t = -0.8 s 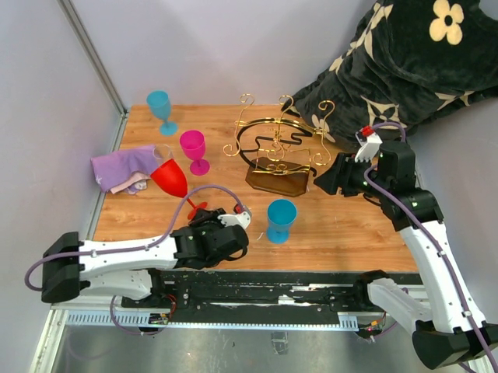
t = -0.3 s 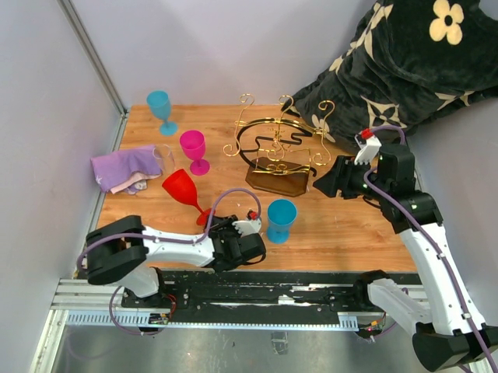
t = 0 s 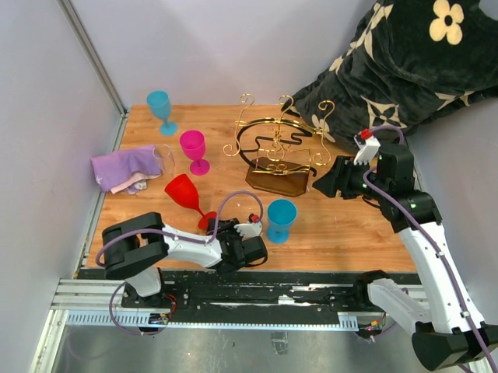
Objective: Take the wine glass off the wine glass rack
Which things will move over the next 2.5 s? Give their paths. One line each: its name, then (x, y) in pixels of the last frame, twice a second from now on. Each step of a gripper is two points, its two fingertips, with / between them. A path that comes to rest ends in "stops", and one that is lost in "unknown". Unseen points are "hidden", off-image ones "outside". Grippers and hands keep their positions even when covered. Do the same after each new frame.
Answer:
red wine glass: (188, 198) (190, 197) (197, 200) (203, 207) stops
robot's left gripper: (211, 219)/(211, 219) (213, 219)/(213, 219) (211, 220)/(215, 224) (215, 216)/(224, 228) (223, 222)/(235, 237) (232, 224)/(245, 241)

